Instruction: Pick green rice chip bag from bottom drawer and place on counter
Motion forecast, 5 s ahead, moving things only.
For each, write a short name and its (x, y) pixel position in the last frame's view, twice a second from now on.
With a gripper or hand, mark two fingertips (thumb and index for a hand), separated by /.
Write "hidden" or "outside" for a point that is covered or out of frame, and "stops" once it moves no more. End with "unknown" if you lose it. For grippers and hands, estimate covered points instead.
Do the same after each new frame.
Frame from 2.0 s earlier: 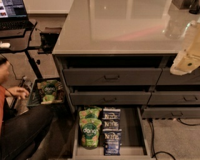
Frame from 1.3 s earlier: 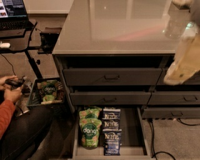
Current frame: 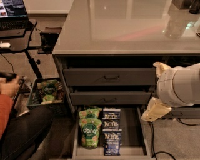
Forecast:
black handheld controller: (6, 78) (16, 83) (18, 84) (11, 80) (4, 75) (12, 78) (13, 78) (13, 79) (8, 78) (2, 77) (1, 77)
robot gripper: (142, 118)/(154, 64) (135, 126)/(147, 77) (125, 134)/(138, 93) (121, 135)/(134, 97) (117, 136)/(129, 101) (113, 137)/(125, 104) (107, 138)/(120, 109) (103, 138)/(116, 111) (101, 138)/(113, 112) (99, 138)/(111, 114) (99, 139)/(109, 115)
hand on the left: (6, 79)/(14, 78) (12, 74)/(15, 76) (11, 73)/(14, 75) outside outside (5, 76)/(11, 76) (7, 74)/(12, 77) (9, 74)/(13, 75) stops
hand on the right: (3, 81)/(18, 77) (11, 85)/(25, 83) (13, 86)/(25, 85) (7, 82)/(20, 79) (1, 77)/(14, 72) (8, 80)/(21, 78) (9, 81)/(22, 79) (9, 82)/(21, 79) (6, 80)/(15, 77) (2, 79)/(9, 74) (1, 79)/(8, 73)

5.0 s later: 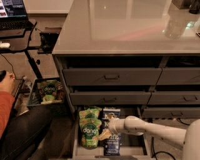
green rice chip bag: (90, 133) (90, 133) (90, 133) (90, 134) (90, 135) (90, 135) (90, 135) (89, 137) (87, 140) stops
black handheld controller: (1, 77) (1, 77) hidden (3, 79) (2, 82) (1, 86) (2, 88) (1, 90) (2, 91) (2, 87) (3, 83)
robot gripper: (99, 139)/(109, 115) (98, 139)/(106, 115) (97, 138)/(105, 115) (95, 138)/(101, 115) (94, 139)/(99, 115) (93, 140)/(98, 117) (93, 142)/(98, 119) (92, 140)/(96, 123) (92, 138)/(94, 127) (92, 136)/(94, 128) (92, 135)/(94, 129)
hand on the right: (1, 79)/(8, 73) (1, 78)/(6, 75) (0, 79)/(4, 81) (1, 81)/(11, 78) (1, 86)/(11, 81) (0, 90)/(9, 86) (1, 91)/(11, 86) (1, 93)/(11, 89) (1, 94)/(12, 90) (1, 90)/(11, 87) (0, 86)/(10, 84)

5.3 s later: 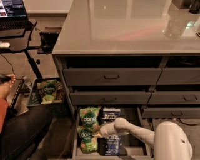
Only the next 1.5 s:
green rice chip bag: (88, 138) (88, 141) (87, 140) (91, 133)
black handheld controller: (3, 80) (9, 69) (21, 59) (18, 62)
robot gripper: (92, 135)/(94, 130) (91, 136)/(93, 132) (92, 137)/(93, 132) (97, 129)/(98, 125)
hand on the left: (10, 75)/(15, 76) (4, 77)/(8, 79) (10, 77)/(13, 78) (8, 77)/(11, 79)
hand on the right: (0, 83)/(9, 82) (4, 72)/(16, 73) (15, 60)/(28, 62) (15, 63)/(25, 66)

